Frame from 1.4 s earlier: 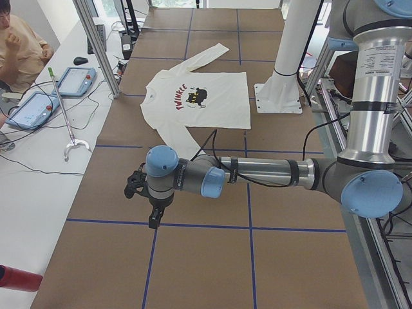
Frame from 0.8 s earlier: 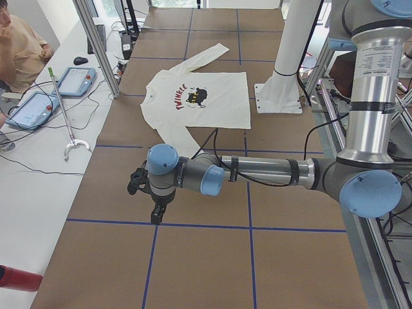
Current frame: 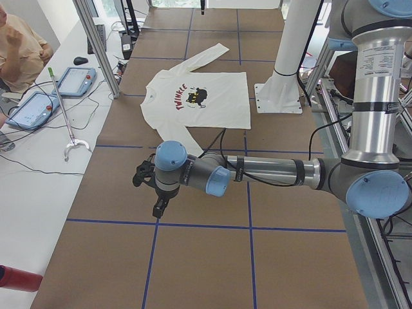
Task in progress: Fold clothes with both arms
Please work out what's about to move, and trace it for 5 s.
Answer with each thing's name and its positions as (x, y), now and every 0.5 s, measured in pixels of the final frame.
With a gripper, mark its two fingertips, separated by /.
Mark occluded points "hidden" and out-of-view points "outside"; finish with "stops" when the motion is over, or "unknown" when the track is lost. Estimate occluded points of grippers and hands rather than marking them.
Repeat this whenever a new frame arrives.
robot's left gripper: (160, 212)/(171, 192) (163, 204)/(174, 184) (164, 203)/(175, 183) (164, 203)/(175, 184) (164, 204)/(175, 184) stops
robot's right gripper: (204, 17)/(204, 13) (207, 34)/(210, 31) (211, 42)/(215, 39) (218, 47)/(221, 44) (222, 47)/(225, 44) (221, 47)/(223, 45) (220, 45)/(220, 45) (216, 44)/(216, 44) (196, 52)/(196, 52) (177, 74)/(177, 74) (175, 98)/(175, 98)

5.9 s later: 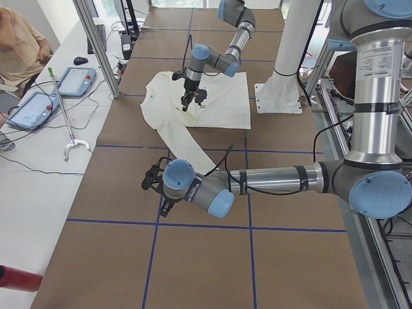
robot's left gripper: (166, 210)/(177, 190) (167, 206)/(177, 185) (177, 196)/(182, 176) (196, 191)/(198, 175) (205, 191)/(206, 179) (207, 191)/(208, 180) (207, 192)/(208, 182) (208, 189)/(208, 186) (211, 175)/(211, 175) (197, 122)/(197, 122) (184, 71)/(184, 71)
robot's right gripper: (184, 111)/(184, 111) (183, 113)/(187, 110) (181, 96)/(188, 92) (188, 71)/(196, 68) (190, 64)/(197, 61) (190, 63)/(197, 61) (190, 63)/(198, 60) (192, 61)/(199, 59) (193, 58)/(200, 55) (194, 46)/(201, 43) (193, 38)/(200, 36)

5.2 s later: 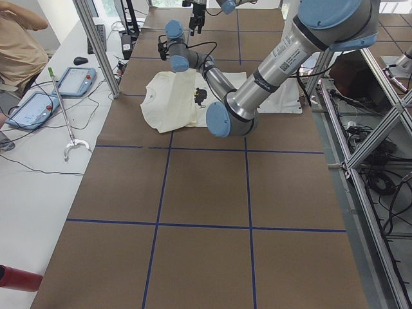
robot's left gripper: (186, 60)/(186, 60) (193, 62)/(193, 61) (194, 63)/(194, 63) (200, 71)/(199, 62) (204, 80)/(203, 70) (204, 85)/(204, 75) stops
robot's right gripper: (193, 37)/(199, 35) (192, 36)/(199, 34) (192, 36)/(199, 34) (198, 46)/(204, 43) (223, 66)/(229, 62) (241, 73)/(247, 69) (245, 74)/(250, 70) (246, 75)/(250, 72) (245, 75)/(248, 72) stops

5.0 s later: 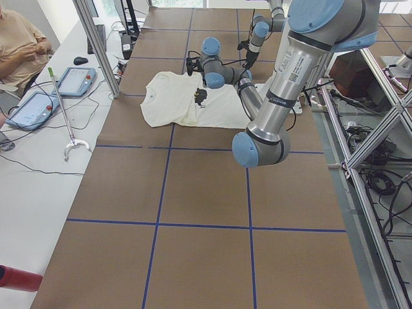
robot's left gripper: (204, 86)/(204, 77) (212, 93)/(210, 84) (232, 113)/(230, 106) (243, 126)/(240, 120) (247, 128)/(244, 122) (249, 129)/(245, 124) (250, 130)/(247, 125) (250, 130)/(248, 126) (251, 127)/(251, 127) (257, 118)/(257, 118) (247, 106)/(247, 106)
robot's right gripper: (246, 74)/(246, 74) (244, 72)/(244, 72) (242, 70)/(242, 70) (242, 70)/(242, 70) (242, 70)/(242, 70) (243, 70)/(243, 70) (243, 70)/(243, 70) (243, 70)/(243, 70) (243, 70)/(243, 70) (250, 65)/(250, 65) (240, 57)/(240, 57)

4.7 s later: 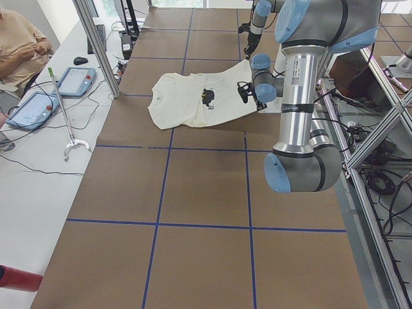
cream long-sleeved shirt: (202, 98) (194, 98) (187, 99) (181, 99) (179, 100) stops
robot's left gripper: (259, 113)/(258, 112) (233, 106)/(233, 105) (194, 110)/(194, 110) (171, 118)/(171, 118) (161, 127)/(161, 127) (160, 130)/(160, 129) (159, 129)/(159, 125) (159, 123)/(159, 117) stops
robot's right gripper: (249, 62)/(249, 61) (231, 57)/(231, 57) (203, 57)/(203, 57) (181, 66)/(181, 66) (172, 70)/(172, 70) (167, 72)/(167, 71) (166, 72)/(166, 72) (179, 70)/(183, 67) (198, 72)/(204, 69) (201, 75)/(208, 73) (201, 77)/(207, 74)

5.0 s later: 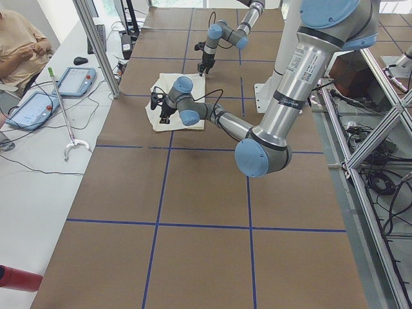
cream long-sleeved shirt: (177, 102) (177, 102) (190, 95) (204, 89) (213, 87) (221, 86) (221, 86) (221, 86) (220, 86) (211, 91) (201, 96)
robot's left gripper: (161, 123)/(161, 117) (161, 124)/(161, 118) (161, 122)/(161, 117) (170, 114)/(170, 108) (191, 108)/(190, 99) (212, 109)/(209, 100) (217, 115)/(213, 108) (218, 117)/(215, 111) (215, 114)/(215, 114) (198, 113)/(198, 112) (162, 105)/(162, 105)
robot's right gripper: (201, 77)/(207, 74) (204, 76)/(205, 76) (208, 71)/(208, 71) (237, 62)/(238, 62) (260, 62)/(261, 61) (243, 59)/(250, 54) (224, 54)/(233, 49) (221, 55)/(230, 50) stops

